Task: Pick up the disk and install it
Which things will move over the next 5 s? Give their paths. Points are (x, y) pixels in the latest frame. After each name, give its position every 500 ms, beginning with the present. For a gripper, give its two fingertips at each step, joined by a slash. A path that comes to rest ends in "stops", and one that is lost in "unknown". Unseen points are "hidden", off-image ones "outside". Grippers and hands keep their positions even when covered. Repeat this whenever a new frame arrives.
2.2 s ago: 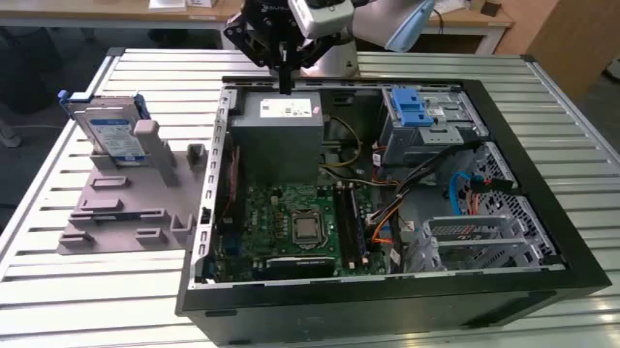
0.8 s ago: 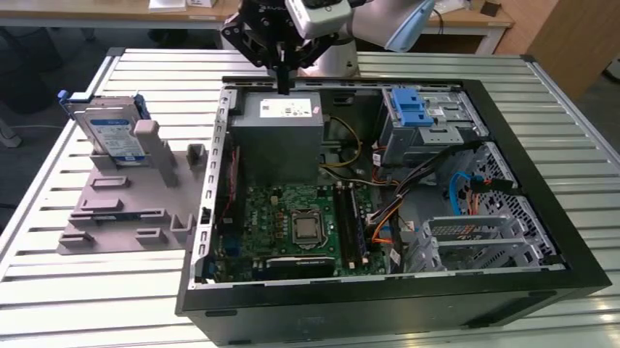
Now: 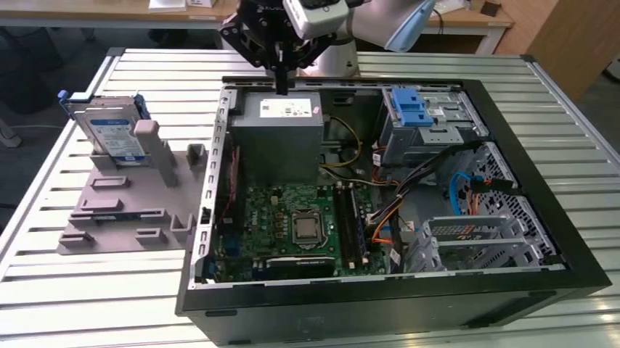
gripper: (286, 93)/(286, 93) (285, 94)/(285, 94) (284, 94)/(284, 94) (283, 94)/(283, 94) (282, 94)/(282, 94) (281, 95)/(280, 95) (280, 95)/(279, 95) (277, 95)/(277, 95) (274, 96)/(273, 95) (270, 96)/(270, 96) (268, 96)/(268, 96)

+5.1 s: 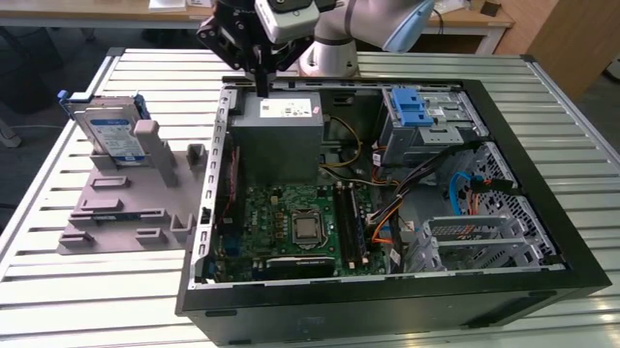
gripper: (268, 96)/(267, 96) (265, 96)/(265, 96) (262, 97)/(262, 97) (259, 97)/(258, 97) (256, 97)/(256, 97) (254, 98)/(254, 98) (252, 98)/(252, 98) (250, 98)/(250, 98) (249, 99)/(248, 99) stops

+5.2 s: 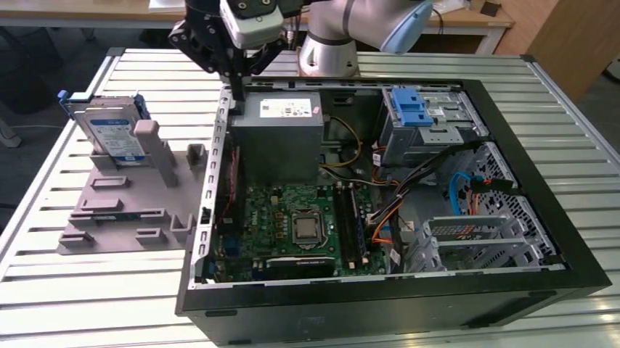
gripper: (244, 99)/(244, 99) (243, 100)/(242, 100) (241, 100)/(241, 100) (239, 100)/(239, 100) (237, 100)/(236, 100) (232, 101)/(231, 101) (224, 100)/(224, 100) (218, 100)/(217, 100) (212, 100)/(211, 100) (207, 101)/(206, 101) (202, 101)/(202, 101)

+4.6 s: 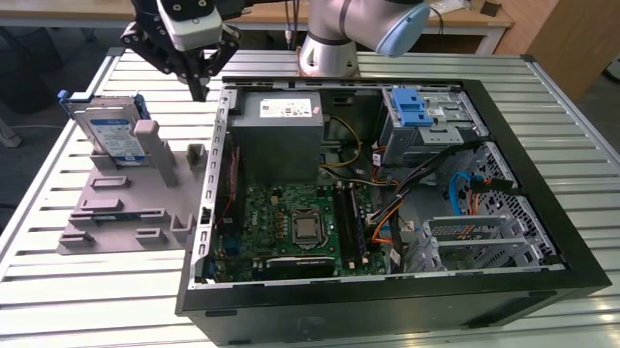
gripper: (206, 101)/(206, 101) (202, 101)/(201, 101) (197, 101)/(197, 101) (191, 100)/(191, 100) (184, 98)/(184, 98) (175, 96)/(175, 96) (169, 95)/(168, 95) (163, 94)/(163, 94) (157, 91)/(156, 91) (149, 89)/(149, 89) (144, 89)/(143, 89)

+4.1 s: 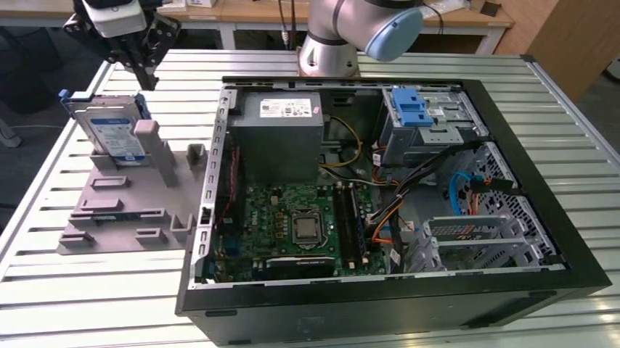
gripper: (155, 91)/(155, 91) (148, 89)/(147, 89) (142, 89)/(142, 89) (136, 89)/(135, 89) (130, 88)/(129, 88) (124, 88)/(123, 88) (119, 88)/(119, 88) (117, 89)/(117, 89) (112, 89)/(112, 89) (105, 90)/(105, 90) (97, 90)/(96, 90)

